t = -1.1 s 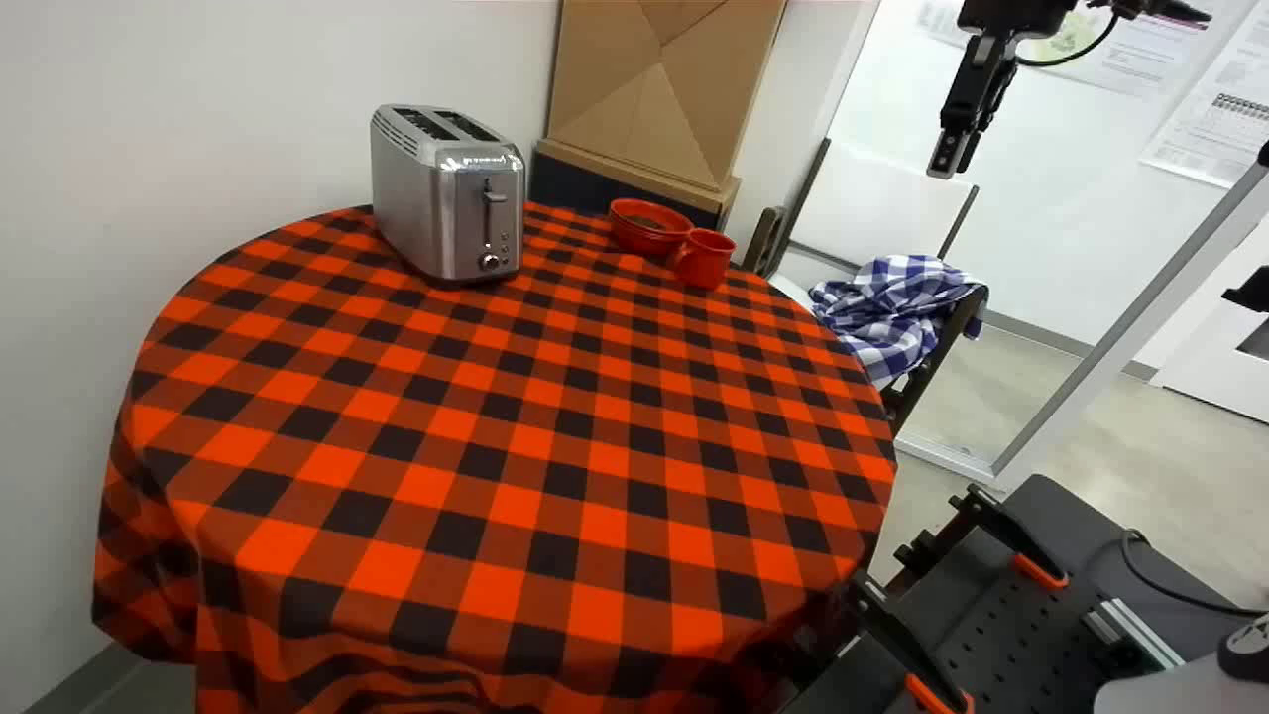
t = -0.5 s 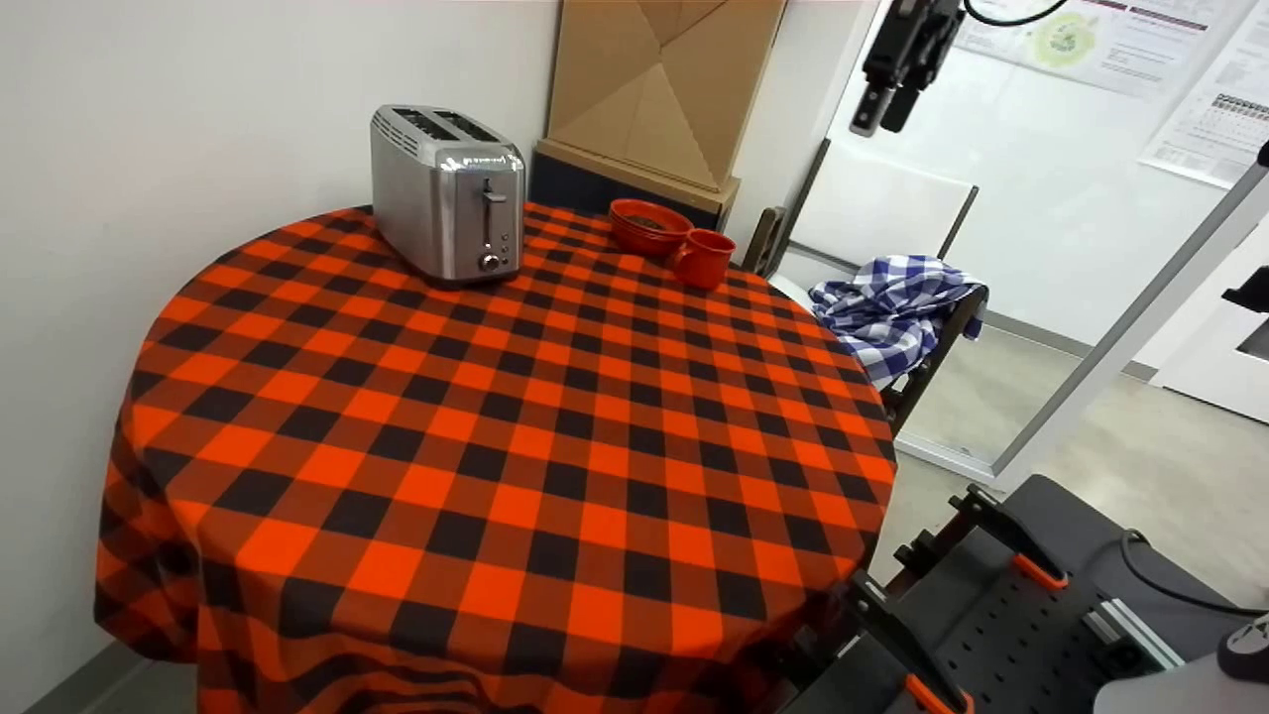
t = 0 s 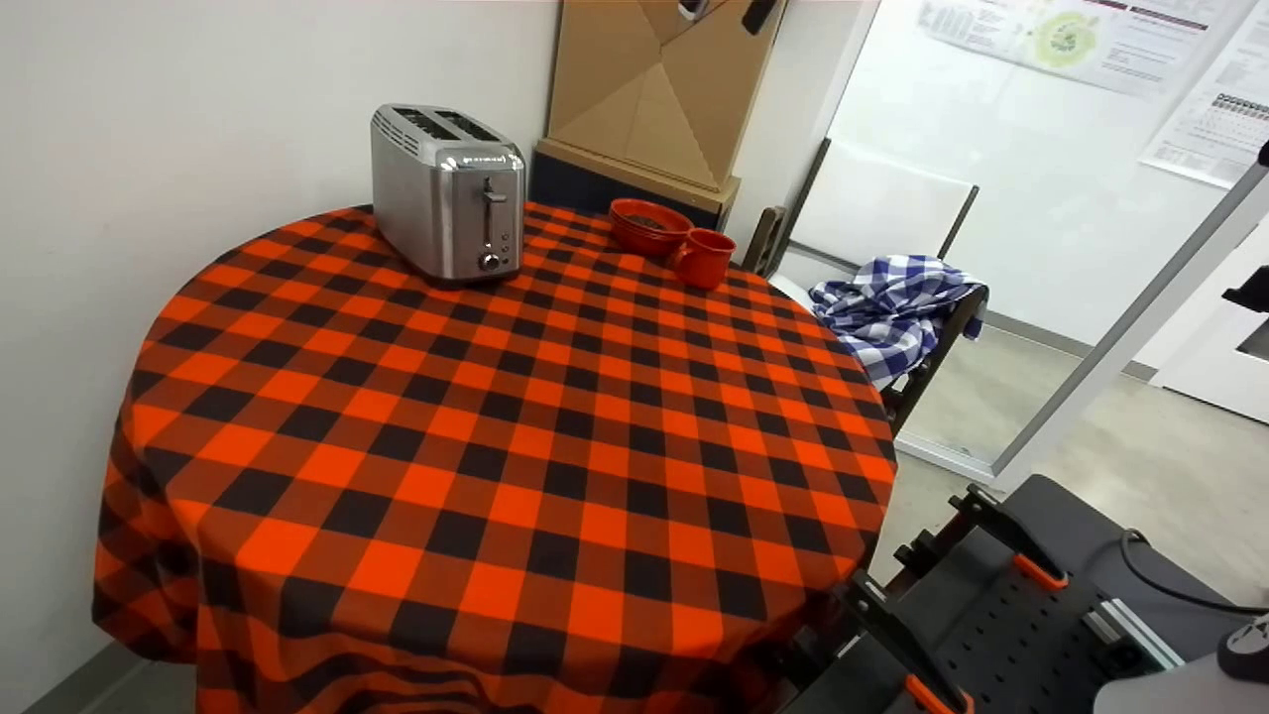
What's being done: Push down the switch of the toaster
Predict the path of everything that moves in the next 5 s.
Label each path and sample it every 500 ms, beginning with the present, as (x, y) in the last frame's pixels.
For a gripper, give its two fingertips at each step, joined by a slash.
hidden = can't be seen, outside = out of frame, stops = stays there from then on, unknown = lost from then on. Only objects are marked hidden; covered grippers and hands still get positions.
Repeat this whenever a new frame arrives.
silver toaster lever: (494, 196) (494, 196) (494, 196) (494, 196) (494, 197) (494, 201) (494, 204) (494, 228) (494, 241) stops
gripper: (745, 30)/(688, 19) (640, 59)/(600, 59) (573, 88)/(568, 89) (524, 134)/(523, 135) (501, 162)/(500, 162) (497, 174)/(496, 174) (496, 192)/(495, 192) (495, 220)/(494, 220) (498, 239)/(497, 240) (518, 240)/(508, 245) (579, 186)/(541, 199)

